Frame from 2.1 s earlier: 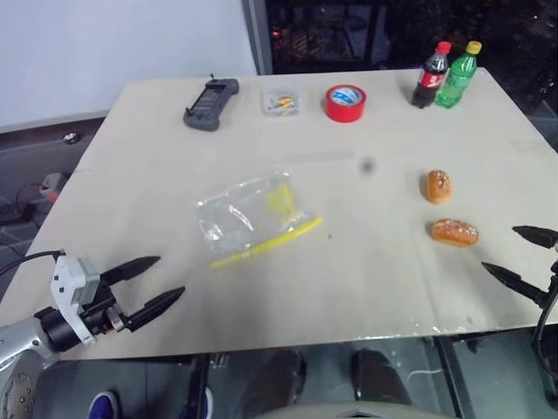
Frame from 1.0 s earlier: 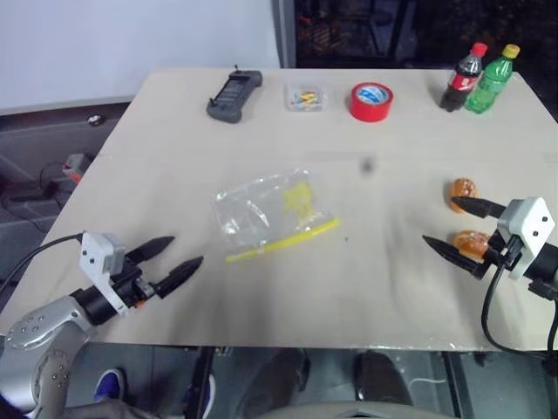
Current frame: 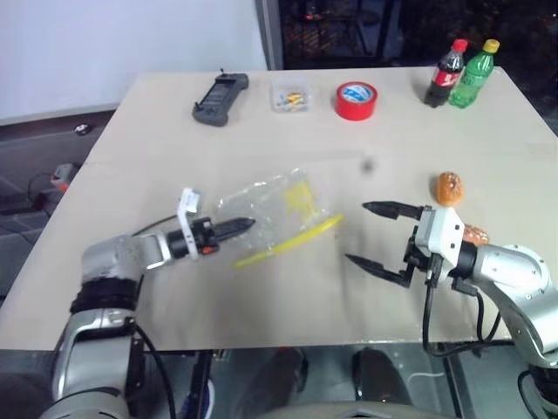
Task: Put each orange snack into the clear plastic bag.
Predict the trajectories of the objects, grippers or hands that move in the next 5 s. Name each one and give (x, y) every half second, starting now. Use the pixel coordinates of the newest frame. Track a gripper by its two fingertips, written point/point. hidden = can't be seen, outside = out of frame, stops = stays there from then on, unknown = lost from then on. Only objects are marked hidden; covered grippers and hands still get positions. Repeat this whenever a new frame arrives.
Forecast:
clear plastic bag with yellow zipper: (276, 216) (292, 205) (304, 192) (310, 174) (323, 156) (323, 159) (324, 162) (330, 161) (328, 163) stops
short orange bread snack: (449, 189) (444, 187) (439, 186) (438, 185) (431, 182) (430, 182) (430, 182) hidden hidden (429, 180) (429, 180)
long orange bread snack: (466, 235) (462, 234) (457, 232) hidden (447, 230) stops
left gripper: (253, 223)/(256, 221) (267, 201)/(271, 200) (278, 178)/(281, 179) (277, 170)/(282, 174) (283, 183)/(293, 198) (285, 175)/(292, 185) (287, 167)/(291, 172) stops
right gripper: (362, 205)/(345, 255) (359, 184)/(341, 230) (352, 163)/(340, 200) (349, 151)/(356, 166) (361, 128)/(364, 133) (364, 137)/(364, 144) (366, 146)/(364, 156) (376, 149)/(367, 158) (360, 151)/(357, 157) (346, 154)/(347, 158) (349, 153)/(350, 156)

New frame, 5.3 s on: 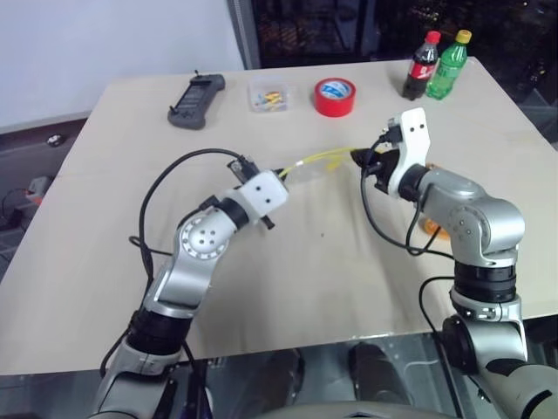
clear plastic bag with yellow zipper: (324, 165) (312, 171) (297, 181) (292, 176) (296, 172) (296, 172) (287, 176) (275, 181) (270, 184) (275, 183) (276, 187)
short orange bread snack: (429, 180) (429, 180) (429, 180) (432, 181) (430, 179) (418, 159) (379, 167) (334, 183) (318, 179) (303, 178) (294, 178)
left gripper: (283, 168)/(287, 173) (288, 182)/(291, 186) (282, 190)/(285, 194) (274, 185)/(278, 189) (272, 174)/(276, 178) (270, 170)/(273, 174) (270, 181)/(273, 186) (270, 196)/(274, 201) (267, 204)/(271, 209) (272, 211)/(276, 215) (276, 216)/(280, 221)
right gripper: (350, 152)/(351, 155) (335, 167)/(337, 172) (320, 187)/(321, 192) (344, 166)/(334, 199) (421, 163)/(402, 185) (427, 154)/(411, 168) (387, 164)/(373, 176) (340, 178)/(328, 192) (323, 175)/(312, 187) (307, 175)/(296, 187) (299, 176)/(289, 186)

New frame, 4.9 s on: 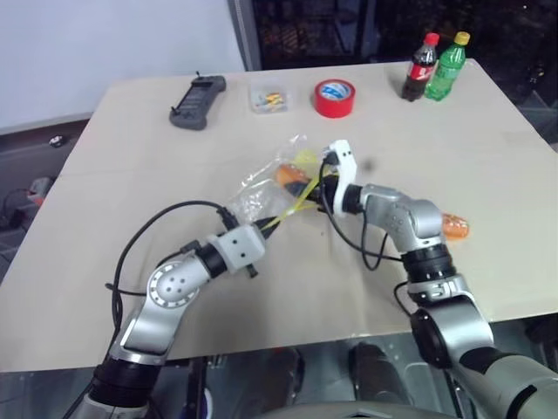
clear plastic bag with yellow zipper: (279, 182) (281, 181) (304, 176) (309, 177) (307, 180) (307, 181) (304, 182) (290, 185) (285, 184) (285, 183) (281, 184)
short orange bread snack: (291, 177) (315, 167) (328, 174) (328, 179) (326, 181) (323, 182) (319, 181) (305, 178) (292, 176) stops
long orange bread snack: (446, 226) (444, 225) hidden hidden (421, 210) (367, 197) (334, 201) (323, 190) (317, 182) (325, 183) (325, 190)
left gripper: (276, 216)/(280, 221) (276, 202)/(280, 207) (277, 194)/(281, 198) (282, 193)/(285, 198) (283, 194)/(286, 199) (280, 193)/(283, 198) (281, 198)/(284, 203) (281, 209)/(284, 213) (280, 210)/(284, 214) (278, 207)/(284, 211) (277, 205)/(284, 209)
right gripper: (295, 175)/(283, 186) (325, 164)/(314, 179) (370, 175)/(351, 200) (424, 200)/(411, 219) (433, 206)/(425, 219) (380, 197)/(370, 210) (346, 201)/(336, 213) (335, 192)/(324, 203) (329, 186)/(318, 197) (337, 182)/(327, 194) (338, 189)/(330, 201)

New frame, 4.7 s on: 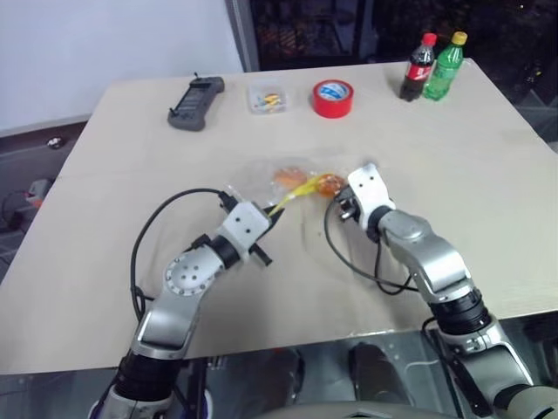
clear plastic bag with yellow zipper: (283, 183) (279, 184) (289, 187) (275, 192) (281, 197) (281, 196) (272, 183) (276, 186) (301, 162) (326, 165) (322, 180)
short orange bread snack: (290, 179) (292, 182) (286, 182) (275, 189) (278, 193) (265, 202) (261, 188) (265, 189) (296, 166) (323, 169) (327, 181)
long orange bread snack: (330, 185) (321, 194) (310, 189) (296, 182) (291, 196) (284, 202) (279, 182) (276, 186) (312, 162) (341, 163) hidden
left gripper: (277, 205)/(284, 209) (277, 205)/(284, 209) (282, 217)/(289, 221) (283, 224)/(289, 229) (282, 223)/(289, 226) (273, 215)/(279, 219) (255, 199)/(261, 203) (253, 201)/(258, 204) (268, 162)/(273, 167) (284, 159)/(289, 164) (288, 176)/(291, 182)
right gripper: (344, 182)/(335, 195) (335, 194)/(326, 206) (318, 193)/(308, 204) (310, 181)/(303, 194) (305, 189)/(303, 207) (297, 174)/(291, 218) (324, 174)/(316, 212) (308, 167)/(307, 188) (343, 138)/(343, 151) (377, 145)/(377, 152) (329, 162)/(326, 183)

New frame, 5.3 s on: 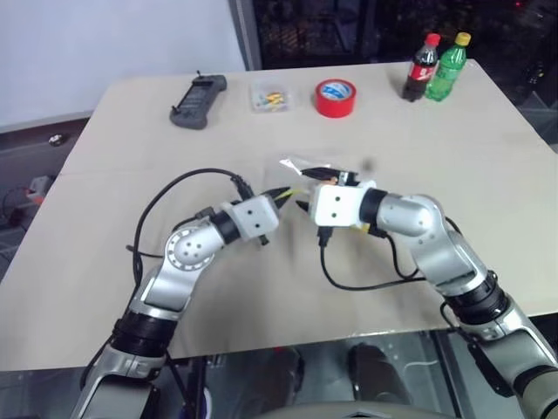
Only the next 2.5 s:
clear plastic bag with yellow zipper: (320, 189) (318, 187) (318, 188) (318, 184) (321, 174) (327, 160)
short orange bread snack: (330, 188) hidden (330, 189) (328, 185) (325, 179) (329, 170)
left gripper: (289, 187)/(292, 192) (289, 187)/(293, 192) (289, 188)/(292, 193) (289, 179)/(292, 184) (288, 157)/(290, 162) (289, 130)/(291, 136)
right gripper: (301, 172)/(296, 202) (297, 180)/(296, 194) (300, 183)/(298, 196) (317, 180)/(316, 186) (357, 164)/(355, 170) (386, 134)/(385, 141)

